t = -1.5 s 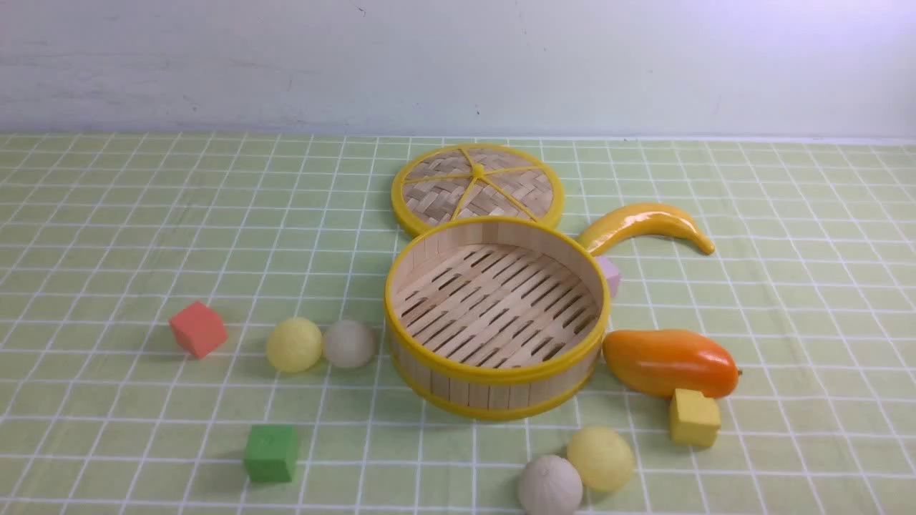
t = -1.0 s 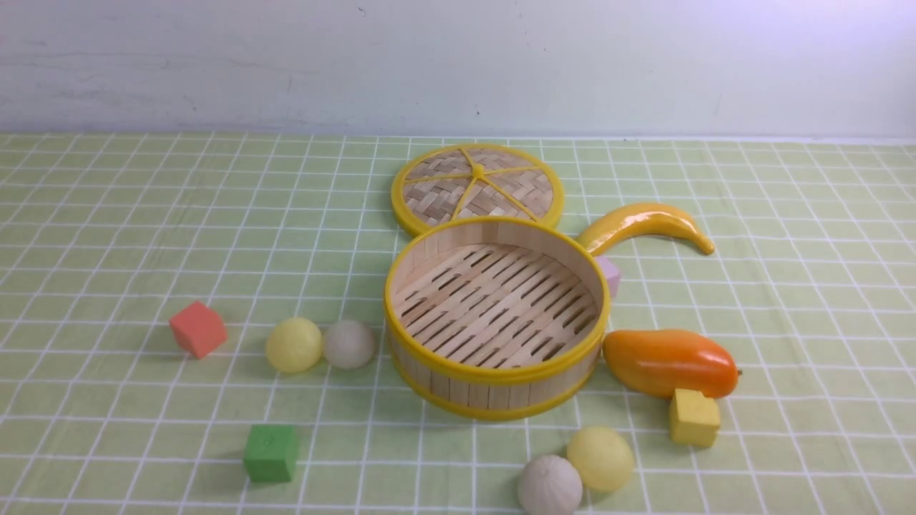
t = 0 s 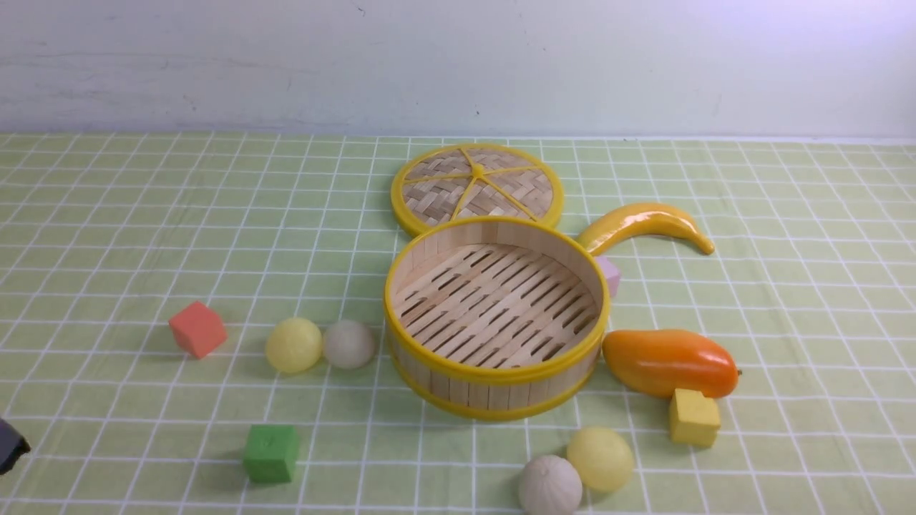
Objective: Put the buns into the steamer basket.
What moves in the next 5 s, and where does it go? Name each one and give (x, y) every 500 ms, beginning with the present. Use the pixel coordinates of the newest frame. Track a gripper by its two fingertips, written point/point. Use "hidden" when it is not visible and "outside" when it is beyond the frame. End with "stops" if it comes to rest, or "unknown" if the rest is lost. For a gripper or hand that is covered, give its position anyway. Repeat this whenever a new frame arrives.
yellow bun: (295, 345) (295, 345) (295, 345) (294, 345) (294, 345) (292, 322) (385, 283) (451, 280) (454, 289) stops
robot's left gripper: outside (136, 409)/(136, 409) (267, 338)/(270, 339) (277, 335)/(310, 337) (285, 343)/(304, 346) (295, 333)/(295, 333) (382, 247)/(382, 247) (445, 281)/(456, 285) (354, 240)/(391, 250) (339, 323)/(344, 324) (333, 322)/(366, 330)

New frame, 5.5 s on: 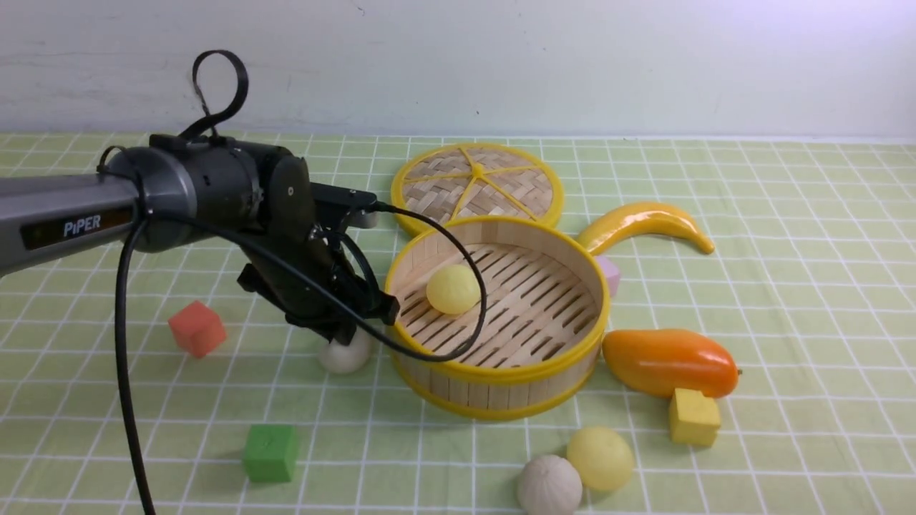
white bun: (343, 349) (444, 293) (463, 332) stops
robot's left gripper: (345, 334)/(351, 336) (439, 279)/(439, 279) (453, 307)/(486, 319) (441, 237)/(461, 242) (398, 157)/(398, 157) (187, 351)/(187, 351) (157, 469)/(157, 469) stops
robot's right gripper: outside outside outside outside outside outside (874, 477)/(877, 477) (573, 496)/(596, 479) (520, 491)/(557, 467) (518, 501)/(548, 482) (535, 474)/(565, 459)

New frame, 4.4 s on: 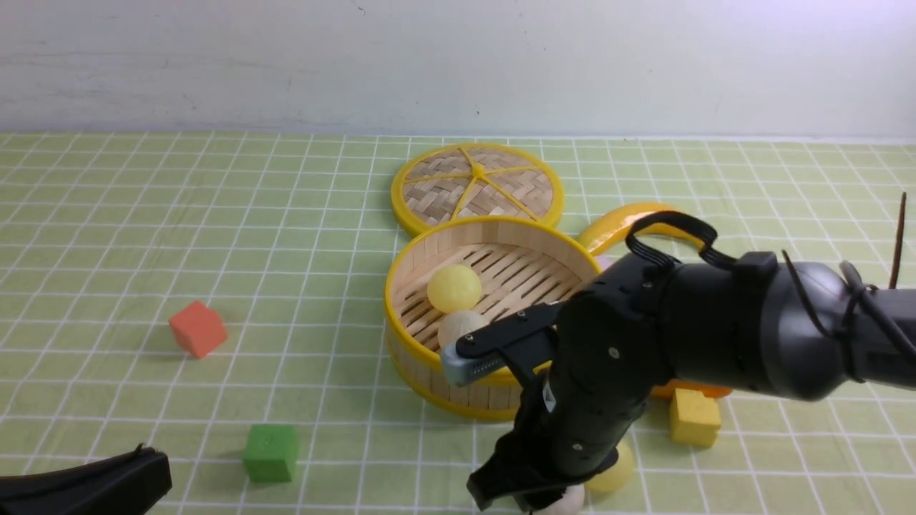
white bun: (552, 489) (552, 489) (551, 489) (552, 491) (551, 487) (528, 300) (540, 328) (532, 323) stops
robot's right gripper: (518, 501)/(550, 480) (530, 474)/(560, 459) (527, 477)/(558, 462) (520, 488)/(555, 471) (544, 477)/(547, 476) (530, 290)/(533, 290) (516, 318)/(556, 312) (616, 425)/(655, 419) (584, 442)/(615, 439) (600, 434)/(631, 433) (591, 438)/(622, 439)

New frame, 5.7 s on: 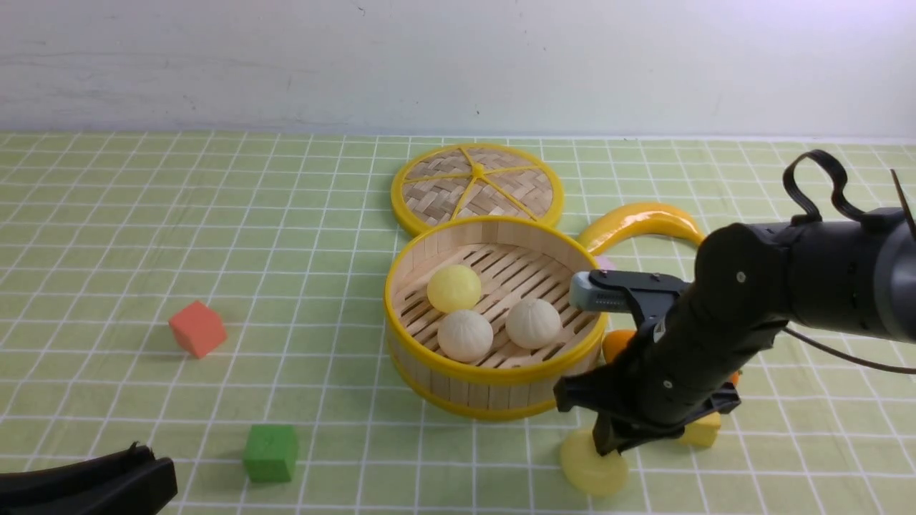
yellow bun: (595, 462) (581, 364) (557, 277) (518, 259) (516, 267) stops
robot's left gripper: (150, 466)/(167, 477) (149, 466)/(167, 477) (148, 465)/(168, 478) (147, 465)/(169, 479) (147, 468)/(171, 482) (147, 468)/(171, 483) (146, 467)/(172, 483) (145, 467)/(173, 484) (146, 472)/(175, 490) stops
robot's right gripper: (596, 445)/(608, 444) (612, 417)/(613, 417) (563, 247)/(565, 247) (512, 253)/(516, 253) (526, 226)/(575, 222) (720, 220)/(725, 219) (849, 190)/(849, 190) outside outside stops

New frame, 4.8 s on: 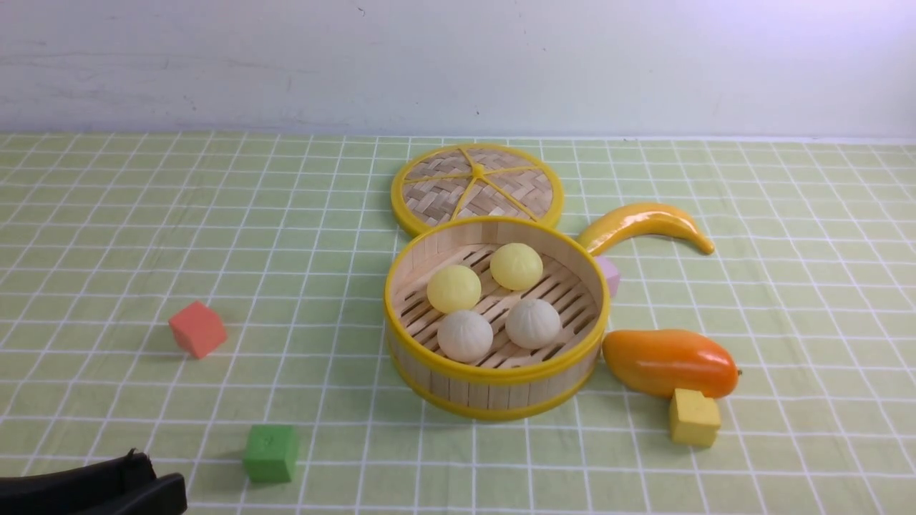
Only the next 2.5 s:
robot's left gripper: (146, 474)/(177, 493) (146, 474)/(177, 493) (135, 439)/(166, 456) outside outside outside

